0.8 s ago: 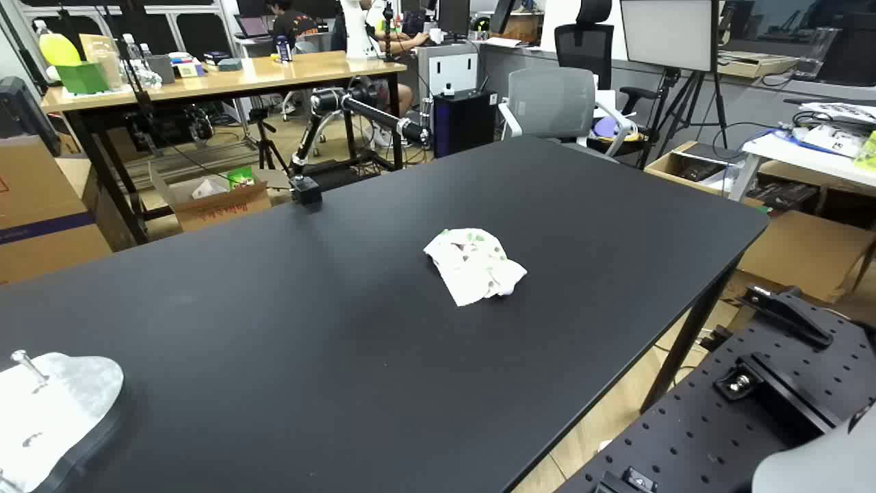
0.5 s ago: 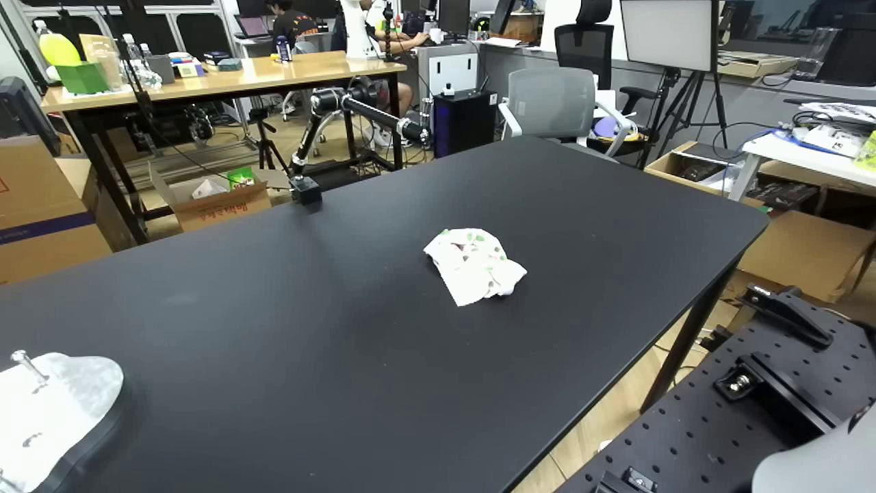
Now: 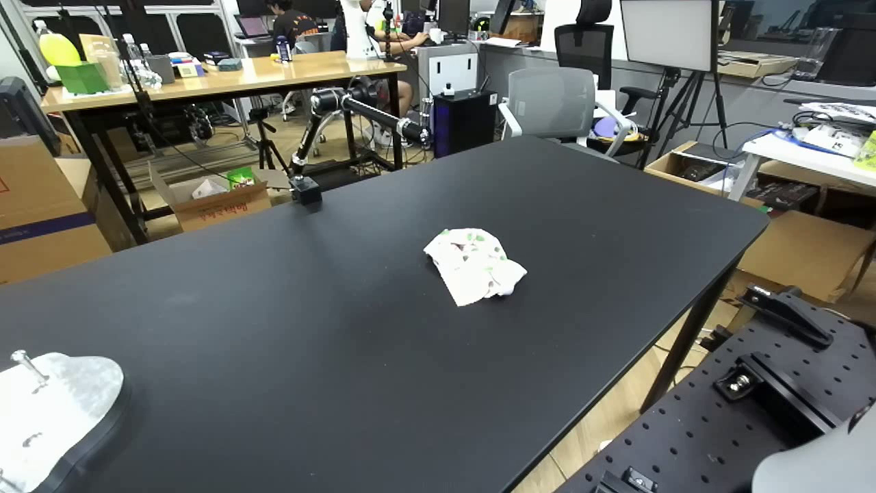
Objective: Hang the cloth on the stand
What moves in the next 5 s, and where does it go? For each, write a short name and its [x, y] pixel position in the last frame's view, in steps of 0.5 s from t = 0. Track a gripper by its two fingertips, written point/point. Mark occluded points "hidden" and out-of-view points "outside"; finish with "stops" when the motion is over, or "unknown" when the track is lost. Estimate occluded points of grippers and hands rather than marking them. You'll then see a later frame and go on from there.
white cloth with green pattern: [474, 266] [474, 266] [474, 266] [474, 266] [474, 266] [469, 265] [466, 256] [462, 226] [442, 146] [423, 81] [415, 72]
gripper: [494, 31]/[432, 10] [492, 77]/[435, 70] [501, 166]/[453, 180] [514, 217]/[472, 237] [516, 261]/[473, 279] [498, 273]/[469, 283] [482, 261]/[477, 262] [473, 206]/[472, 206] [445, 107]/[444, 107] [422, 18]/[421, 18] [413, 22]/[412, 22]

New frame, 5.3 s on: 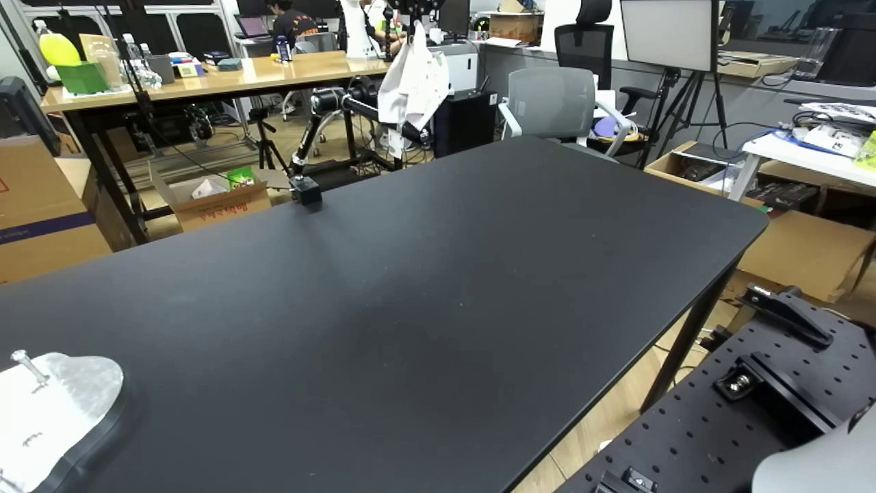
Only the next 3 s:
white cloth with green pattern: [413, 85] [418, 99] [422, 108] [423, 124] [424, 142] [419, 143] [415, 147]
gripper: [415, 46]/[414, 46] [419, 68]/[418, 68] [424, 79]/[423, 79] [410, 97]/[409, 97] [402, 114]/[400, 114] [405, 105]/[388, 105] [407, 67]/[362, 67]

